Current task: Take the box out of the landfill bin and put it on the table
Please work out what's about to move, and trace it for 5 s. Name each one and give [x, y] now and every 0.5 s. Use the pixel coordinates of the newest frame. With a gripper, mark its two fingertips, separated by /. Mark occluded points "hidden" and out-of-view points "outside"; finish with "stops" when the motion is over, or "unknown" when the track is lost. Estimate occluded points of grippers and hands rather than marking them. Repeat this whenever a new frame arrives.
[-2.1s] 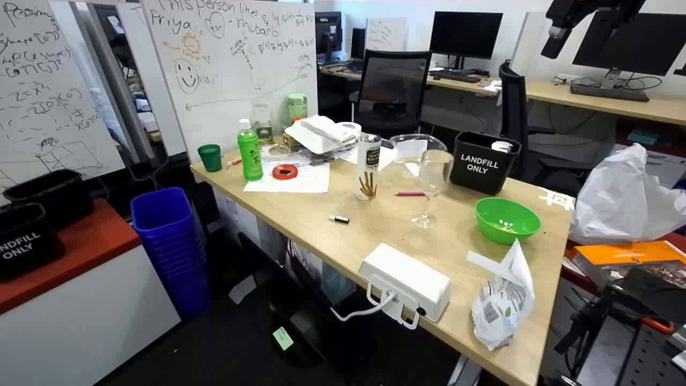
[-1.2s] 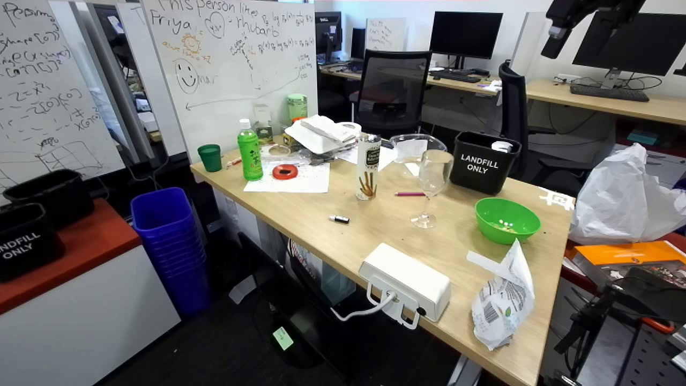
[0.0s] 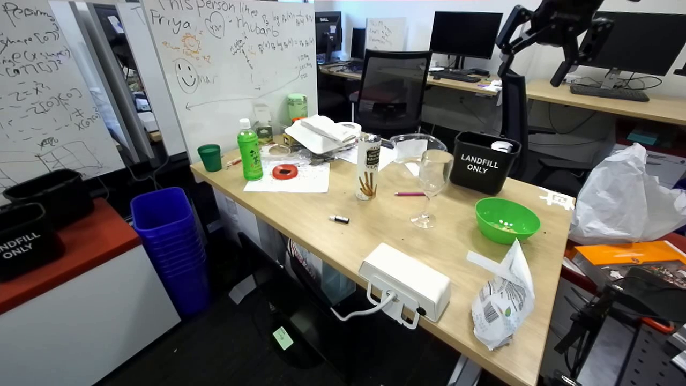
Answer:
gripper: [551, 82]/[503, 75] [541, 89]/[495, 78] [540, 90]/[495, 79] [518, 112]/[483, 99] [510, 109]/[483, 96] [511, 110]/[483, 97] [526, 112]/[497, 102] [518, 123]/[490, 115] [515, 125]/[490, 117] [514, 125]/[489, 117] [508, 133]/[483, 125]

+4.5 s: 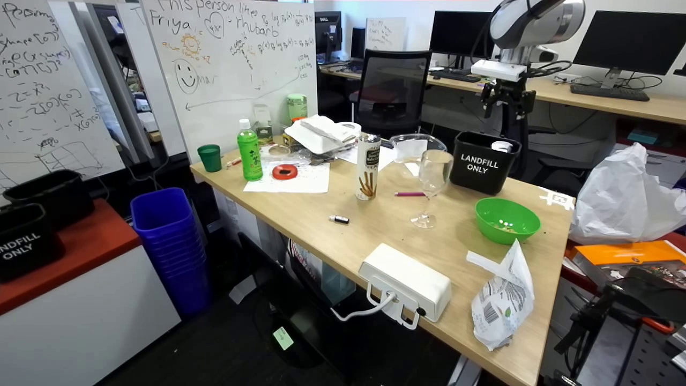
gripper: [514, 125]/[488, 117] [508, 133]/[483, 126] [502, 140]/[478, 134] [499, 145]/[476, 139] [508, 140]/[483, 137] [511, 139]/[486, 139] [514, 146]/[489, 146] [512, 150]/[488, 149] [507, 152]/[494, 151] [500, 147]/[500, 147] [502, 139]/[502, 139]

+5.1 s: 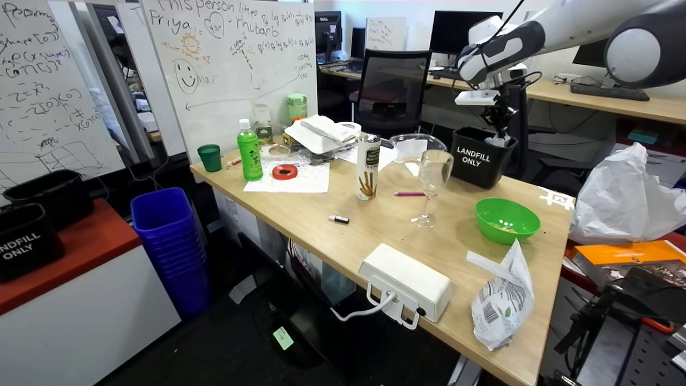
small carton box: [485, 150] [485, 131] [487, 118] [481, 127] [476, 136] [475, 144] [478, 153] [481, 161] [473, 192] [472, 198] [472, 198]
gripper: [502, 135]/[502, 135] [503, 119]/[502, 119] [509, 104]/[508, 104] [516, 101]/[516, 101] [502, 119]/[501, 119] [497, 151]/[497, 151] [500, 163]/[499, 163] [494, 158]/[494, 158] [495, 154]/[492, 144] [492, 158]/[488, 139] [500, 157]/[494, 138]

